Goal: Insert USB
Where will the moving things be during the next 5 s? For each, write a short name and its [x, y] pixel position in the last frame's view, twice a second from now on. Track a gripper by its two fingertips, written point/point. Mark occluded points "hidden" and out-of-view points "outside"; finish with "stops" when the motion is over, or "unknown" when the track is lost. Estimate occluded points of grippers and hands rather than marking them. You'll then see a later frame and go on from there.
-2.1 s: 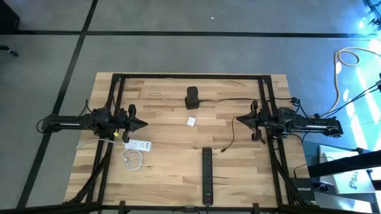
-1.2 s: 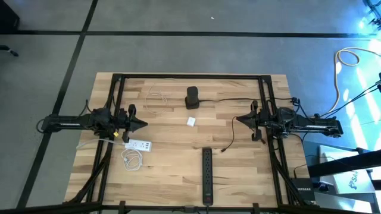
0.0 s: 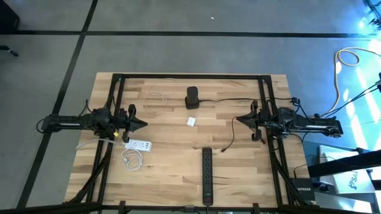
robot's left gripper: [148, 125]/[148, 125] [148, 125]/[148, 125] [148, 125]/[148, 125] [148, 125]/[148, 125] [148, 125]/[148, 125] [148, 121]/[148, 121] [151, 116]/[151, 119] [159, 109]/[161, 114] [158, 102]/[162, 107] [153, 92]/[157, 96] [147, 94]/[148, 100]

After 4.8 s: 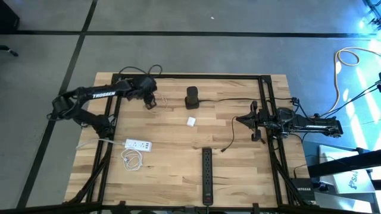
white USB cable: [157, 99] [157, 99] [157, 99] [157, 99] [157, 99] [157, 99] [157, 99] [158, 98] [161, 95] [166, 100] [170, 111]
robot's left gripper: [148, 92]/[151, 97] [148, 91]/[148, 97] [151, 89]/[151, 94] [153, 90]/[153, 95] [153, 91]/[153, 95] [154, 92]/[153, 96] [153, 94]/[153, 96] [152, 95]/[152, 95] [154, 88]/[154, 88] [168, 91]/[168, 91] [178, 107]/[178, 107]

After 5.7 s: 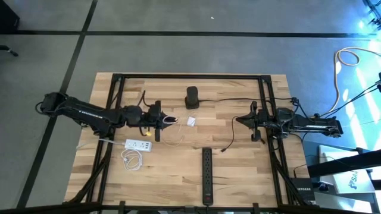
robot's left gripper: [178, 120]/[178, 121] [177, 121]/[177, 121] [177, 120]/[177, 120] [176, 111]/[176, 111] [176, 110]/[176, 111] [177, 115]/[177, 115] [177, 120]/[177, 121] stops
robot's right gripper: [235, 120]/[235, 120] [236, 120]/[236, 120] [236, 121]/[236, 121] [243, 111]/[243, 111] [223, 113]/[223, 113] [188, 121]/[188, 121] [176, 124]/[176, 122] [176, 126]/[176, 123] [177, 121]/[177, 119] [178, 115]/[178, 113] [178, 118]/[178, 115]

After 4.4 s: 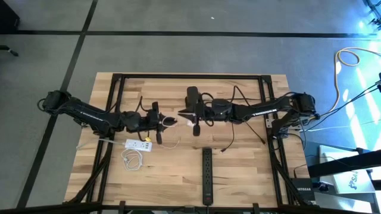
robot's right gripper: [178, 113]/[178, 112] [178, 118]/[178, 115] [178, 119]/[178, 117] [177, 121]/[177, 118] [175, 119]/[175, 117] [174, 119]/[174, 117] [174, 119]/[174, 118] [174, 119]/[174, 119] stops

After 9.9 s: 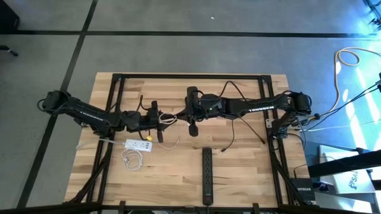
white USB cable: [170, 128] [170, 128] [170, 128] [170, 128] [170, 128] [170, 128] [170, 128] [171, 127] [168, 126] [164, 124] [163, 122]
robot's left gripper: [176, 118]/[177, 120] [176, 118]/[177, 121] [176, 118]/[177, 121] [176, 119]/[177, 120] [177, 119]/[177, 120] [176, 118]/[177, 121] [176, 118]/[177, 121] [177, 119]/[177, 119] [176, 118]/[176, 118] [169, 109]/[169, 109] [169, 106]/[169, 106]
robot's right gripper: [174, 116]/[174, 116] [175, 117]/[175, 117] [175, 118]/[175, 118] [175, 118]/[175, 118] [175, 118]/[175, 118] [174, 119]/[174, 119] [175, 119]/[175, 119] [175, 119]/[175, 119] [176, 120]/[175, 115] [187, 127]/[186, 121] [201, 121]/[198, 115]

